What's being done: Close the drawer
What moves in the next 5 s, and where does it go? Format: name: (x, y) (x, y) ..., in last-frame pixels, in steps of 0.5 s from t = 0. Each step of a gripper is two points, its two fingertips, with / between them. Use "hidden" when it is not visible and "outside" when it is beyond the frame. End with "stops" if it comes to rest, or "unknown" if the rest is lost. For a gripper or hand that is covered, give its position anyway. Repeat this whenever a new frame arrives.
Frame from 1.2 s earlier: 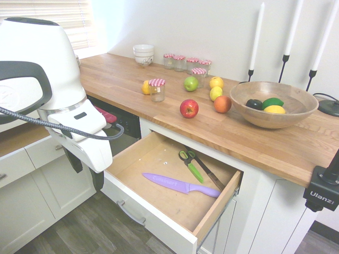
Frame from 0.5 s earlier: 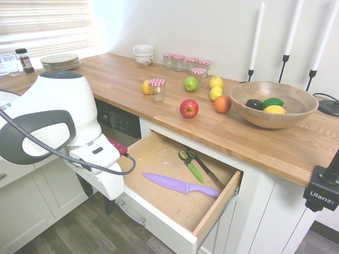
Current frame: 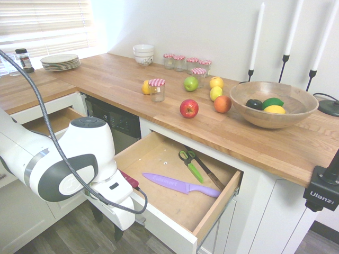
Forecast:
white wooden drawer with utensils: (169, 188) (169, 188) (169, 188) (169, 188) (169, 188) (169, 188) (175, 183) (181, 178) (188, 172) (194, 167) (198, 164)
gripper: (118, 237)/(101, 221) (119, 243)/(104, 227) (121, 242)/(106, 226) (123, 242)/(108, 226) (121, 239)/(111, 229) (120, 234)/(115, 229) (127, 221)/(127, 221) (139, 207)/(139, 207) (154, 192)/(154, 192) (167, 183)/(167, 183) (172, 171)/(172, 171)

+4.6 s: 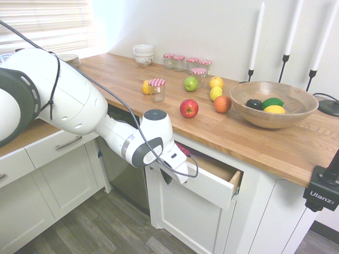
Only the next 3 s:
white wooden drawer with utensils: (195, 166) (198, 163) (199, 163) stops
gripper: (168, 181)/(168, 181) (172, 170)/(172, 170) (174, 166)/(174, 166) (176, 164)/(176, 164) (178, 158)/(178, 158) (169, 177)/(169, 177) (153, 185)/(153, 185)

